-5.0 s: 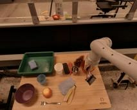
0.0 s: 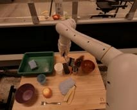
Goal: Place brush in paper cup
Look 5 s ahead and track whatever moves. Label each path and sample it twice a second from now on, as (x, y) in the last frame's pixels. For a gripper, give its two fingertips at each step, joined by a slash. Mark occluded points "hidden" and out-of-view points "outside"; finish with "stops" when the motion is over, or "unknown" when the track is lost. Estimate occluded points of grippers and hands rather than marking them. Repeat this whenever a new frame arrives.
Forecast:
paint brush: (70, 61) (69, 61) (68, 62) (67, 62) (67, 63) (66, 63) (65, 63) (64, 64) (64, 64) (64, 64) (64, 67)
robot's right gripper: (64, 55)/(63, 55) (62, 55)/(61, 55) (61, 55)/(60, 55) (60, 56)/(59, 56) (59, 57)/(58, 57) (59, 58)/(58, 58) (58, 59)/(58, 59) (58, 58)/(58, 59) (59, 58)/(58, 58) (58, 59)/(58, 59) (58, 61)/(57, 61)

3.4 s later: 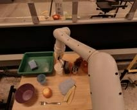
paint brush: (64, 64) (64, 64) (64, 64) (64, 66) (63, 68) (63, 68) (63, 69) (64, 70) (68, 74) (69, 75) (70, 76)
robot's right gripper: (58, 58)/(58, 59) (58, 58)/(58, 58) (58, 59)/(58, 59) (58, 60)/(57, 61) (58, 63)/(57, 63) (58, 64)/(56, 65) (62, 63)/(53, 66) (64, 62)/(50, 66) stops

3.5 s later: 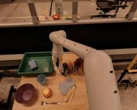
paint brush: (64, 70) (68, 74) (69, 75) stops

